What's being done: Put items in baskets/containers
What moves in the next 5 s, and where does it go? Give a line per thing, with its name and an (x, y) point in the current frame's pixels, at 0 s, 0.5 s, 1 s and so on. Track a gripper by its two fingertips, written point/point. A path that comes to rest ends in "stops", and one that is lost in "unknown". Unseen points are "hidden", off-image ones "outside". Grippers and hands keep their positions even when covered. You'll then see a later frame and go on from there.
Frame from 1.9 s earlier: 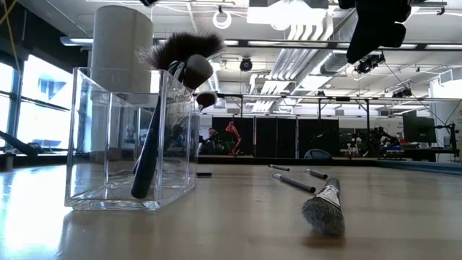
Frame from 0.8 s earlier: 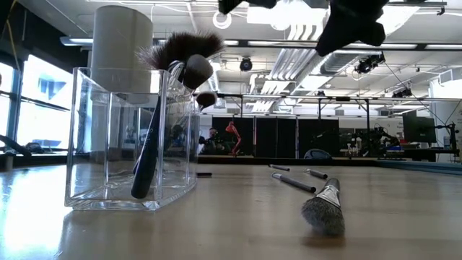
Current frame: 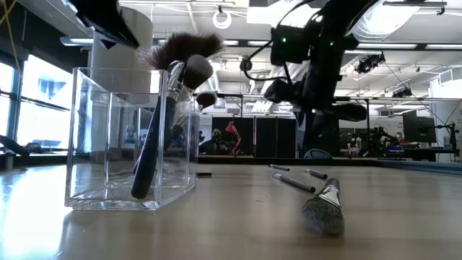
small black makeup brush: (316, 173) (316, 173) (316, 140) (317, 106) (245, 69) (183, 71) (161, 105) (152, 121) stops
robot's left gripper: (139, 44)/(139, 44) (112, 54)/(112, 54) (110, 52)/(110, 52) (114, 59)/(114, 59) (116, 64)/(116, 64) (121, 73)/(121, 73) (128, 80)/(128, 80) (131, 86)/(132, 84) (158, 98)/(167, 93) (160, 128)/(174, 126) (157, 148)/(171, 147)
robot's right gripper: (301, 146)/(304, 147) (299, 164)/(307, 166) (308, 177)/(309, 177) (306, 130)/(306, 130) (214, 20)/(214, 20) (177, 56)/(177, 56) (176, 62)/(179, 67) (214, 61)/(219, 70) (314, 79)/(318, 80) (332, 98)/(334, 99) (322, 100)/(323, 103)

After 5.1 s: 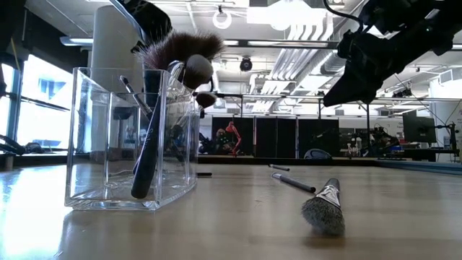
medium black makeup brush: (165, 171) (165, 171) (165, 171) (163, 171) (160, 170) (156, 169) (155, 169) (154, 169) (154, 168) (163, 132) (171, 88)
robot's left gripper: (155, 148)/(169, 147) (152, 147)/(165, 146) (150, 164)/(163, 163) (156, 164)/(157, 165) (161, 166)/(162, 166) (178, 153)/(179, 153) (179, 151)/(181, 151) (179, 153)/(186, 153) (176, 169)/(181, 169) (189, 151)/(189, 151) (196, 75)/(196, 75)
robot's right gripper: (323, 100)/(323, 103) (323, 100)/(323, 103) (323, 100)/(323, 103) (323, 101)/(323, 103) (323, 100)/(323, 103) (323, 100)/(323, 104) (323, 101)/(323, 104) (323, 101)/(323, 104) (323, 102)/(324, 105) (325, 103)/(326, 107) (327, 107)/(329, 112)

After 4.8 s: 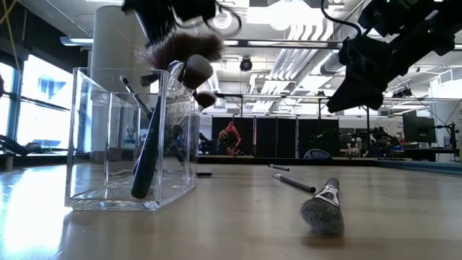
small black makeup brush: (152, 121) (152, 121) (152, 121) (154, 122) (161, 126) stops
medium black makeup brush: (175, 87) (166, 89) (157, 90) (154, 98) (170, 123) stops
small black makeup brush: (279, 168) (279, 168) (279, 168) (279, 168) (279, 168) (279, 168) (279, 168) (282, 165) (299, 152) (316, 138) (262, 90)
robot's left gripper: (194, 110)/(194, 110) (198, 33)/(198, 33) (197, 48)/(197, 48) (193, 62)/(196, 58) (181, 66)/(184, 60) (145, 78)/(145, 78) (148, 76)/(148, 76) (147, 77)/(147, 77) (149, 76)/(149, 76) (144, 77)/(144, 77) (126, 77)/(126, 77)
robot's right gripper: (326, 105)/(328, 109) (326, 109)/(329, 114) (325, 110)/(329, 116) (325, 111)/(329, 116) (294, 80)/(297, 85) (266, 122)/(270, 122) (272, 157)/(278, 157) (267, 161)/(274, 161) (265, 167)/(266, 167) (286, 145)/(286, 145) (291, 73)/(291, 73)

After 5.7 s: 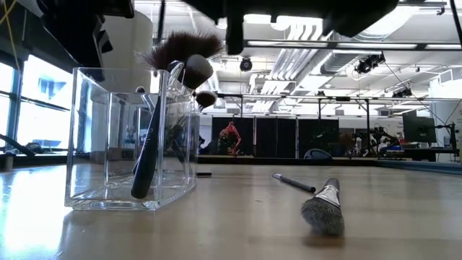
small black makeup brush: (162, 10) (153, 79) (148, 121) stops
thin black makeup brush: (122, 173) (122, 173) (122, 173) (122, 173) (122, 173) (122, 173) (122, 171) (119, 160) (117, 149) (134, 110) (176, 72)
robot's left gripper: (104, 78)/(104, 78) (91, 71)/(91, 71) (87, 74)/(83, 72) (87, 141)/(79, 145) (91, 175)/(87, 174) (102, 176)/(98, 177) (108, 181)/(105, 183) (91, 188)/(91, 188) (87, 156)/(87, 156) (111, 109)/(111, 109) (131, 59)/(131, 59)
robot's right gripper: outside (156, 33)/(158, 38) outside/(174, 19) outside outside outside outside outside outside/(273, 1) (276, 35)/(282, 43) (263, 36)/(263, 36)

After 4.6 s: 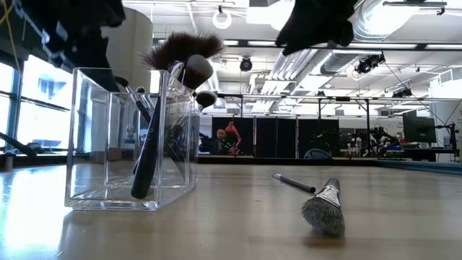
thin black makeup brush: (141, 99) (185, 66) (206, 65) (217, 61) (231, 59) (249, 31) (200, 17) (170, 25) (157, 34) (149, 24) hidden
large fan makeup brush: (165, 112) (165, 112) (165, 112) (165, 112) (165, 112) (165, 112) (165, 112) (164, 112) (163, 112) (155, 100) (164, 64)
robot's left gripper: (117, 95)/(117, 95) (145, 52)/(145, 52) (175, 50)/(175, 50) (183, 43)/(183, 43) (190, 40)/(191, 38) (163, 47)/(167, 39) (81, 73)/(81, 73) (38, 90)/(38, 90) (27, 86)/(27, 86) (32, 85)/(32, 85) (82, 28)/(82, 27)
robot's right gripper: (277, 45)/(284, 52) (255, 39)/(255, 34) (228, 55)/(228, 46) (226, 71)/(227, 63) (243, 90)/(243, 90) (270, 74)/(270, 74) (165, 5)/(166, 6) (140, 14)/(141, 16) (144, 34)/(147, 37) (142, 21)/(143, 23) outside

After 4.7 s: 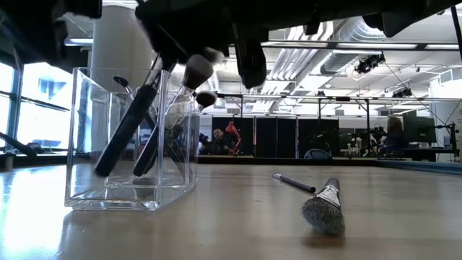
large fan makeup brush: (150, 92) (173, 46) (169, 55) (166, 64) (160, 86) (154, 108) (152, 112) stops
robot's left gripper: (53, 66)/(52, 65) (89, 17)/(89, 16) outside outside outside outside outside outside outside outside outside
robot's right gripper: (142, 16)/(143, 18) outside outside outside outside outside outside outside outside outside outside

